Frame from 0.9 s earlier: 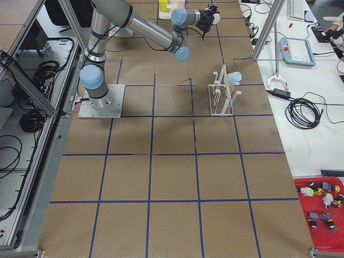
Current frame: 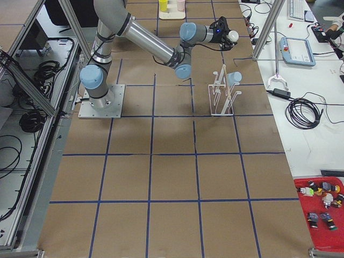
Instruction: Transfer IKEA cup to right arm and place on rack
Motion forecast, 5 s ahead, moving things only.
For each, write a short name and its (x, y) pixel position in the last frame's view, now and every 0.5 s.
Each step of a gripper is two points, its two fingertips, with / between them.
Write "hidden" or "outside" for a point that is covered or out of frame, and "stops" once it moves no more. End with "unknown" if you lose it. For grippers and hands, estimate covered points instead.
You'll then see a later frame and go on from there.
white cup: (232, 37) (236, 55) (241, 72) (244, 87) (243, 89) (241, 90) (240, 92) (238, 95) stops
robot's right gripper: (234, 33)/(237, 43) (244, 54)/(247, 63) (248, 73)/(251, 80) (251, 83)/(253, 91) (251, 83)/(253, 91) (247, 85)/(249, 93) (246, 86)/(248, 94) (245, 83)/(248, 94) (246, 76)/(249, 88) (235, 67)/(238, 78) (209, 50)/(210, 62)

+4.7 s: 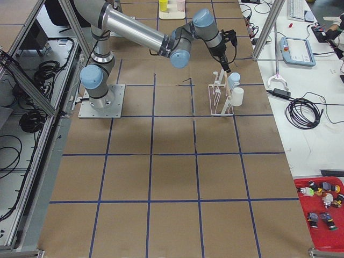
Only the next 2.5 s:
robot's right gripper: (226, 61)/(229, 72) (197, 45)/(197, 56) (182, 36)/(182, 47) (180, 32)/(180, 43) stops

